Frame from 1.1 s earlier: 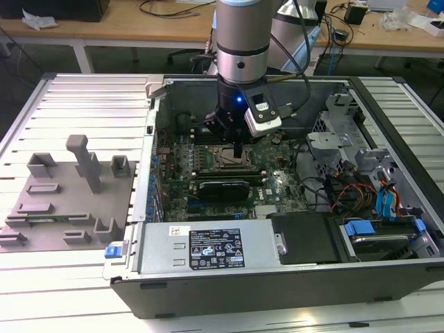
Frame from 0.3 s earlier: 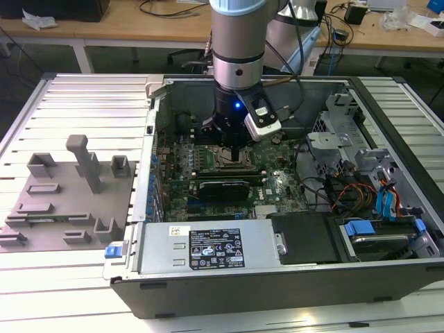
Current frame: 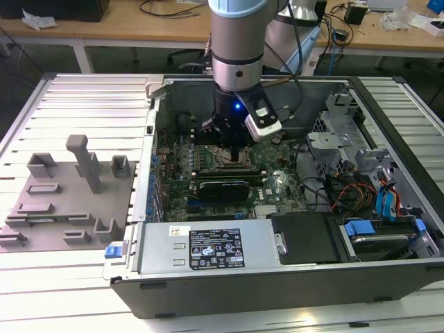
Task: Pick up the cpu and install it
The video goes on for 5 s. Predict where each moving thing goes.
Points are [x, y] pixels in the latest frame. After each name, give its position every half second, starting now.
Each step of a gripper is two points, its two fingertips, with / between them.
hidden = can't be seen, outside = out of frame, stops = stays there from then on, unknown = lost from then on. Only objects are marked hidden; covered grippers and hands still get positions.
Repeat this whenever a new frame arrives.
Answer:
gripper: [236, 168]/[235, 168] [231, 170]/[231, 170] [228, 173]/[228, 173] [226, 177]/[226, 177] [221, 176]/[221, 176] [216, 176]/[216, 176] stops

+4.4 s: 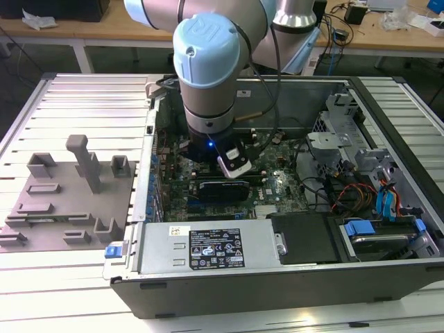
gripper: [215, 176]/[215, 176] [215, 176]/[215, 176] [215, 172]/[215, 172] [215, 167]/[215, 167] [215, 166]/[215, 166] [219, 166]/[219, 166] [228, 166]/[228, 166] [236, 165]/[236, 165] [237, 162]/[237, 162] [236, 159]/[236, 159] [236, 158]/[236, 158]

